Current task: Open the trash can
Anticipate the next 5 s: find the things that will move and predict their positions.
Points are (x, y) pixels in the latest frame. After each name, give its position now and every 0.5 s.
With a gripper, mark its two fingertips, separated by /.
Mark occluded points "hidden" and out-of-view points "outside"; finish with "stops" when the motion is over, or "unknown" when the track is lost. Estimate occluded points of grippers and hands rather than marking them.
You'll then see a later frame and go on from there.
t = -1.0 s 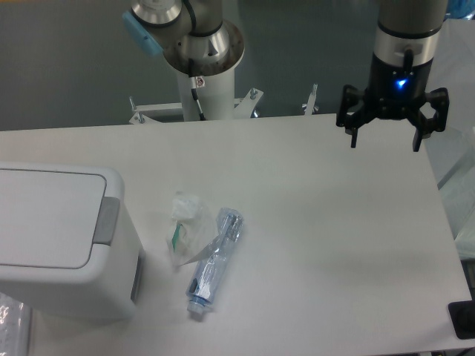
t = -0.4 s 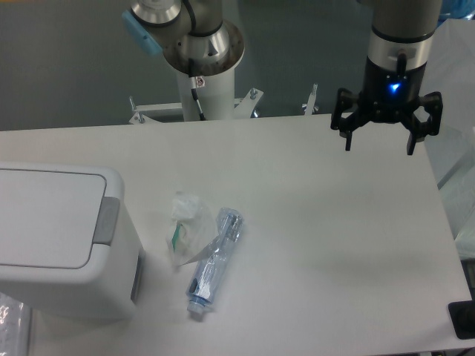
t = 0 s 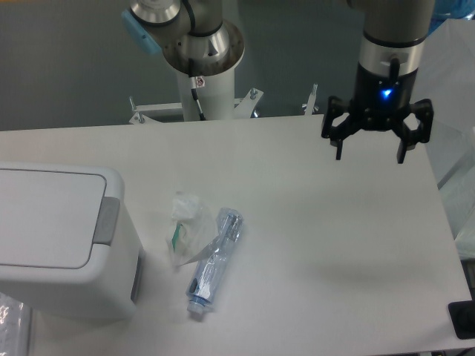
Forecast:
gripper: (399, 157)/(341, 154) (339, 179)/(283, 178) (258, 187)/(203, 193) (208, 214)/(149, 220) (178, 224)/(119, 228) (172, 227)/(112, 231) (167, 227)/(109, 230) (167, 227)/(109, 231) (167, 227)/(109, 231) (167, 224)/(107, 228) (251, 218)/(190, 228)

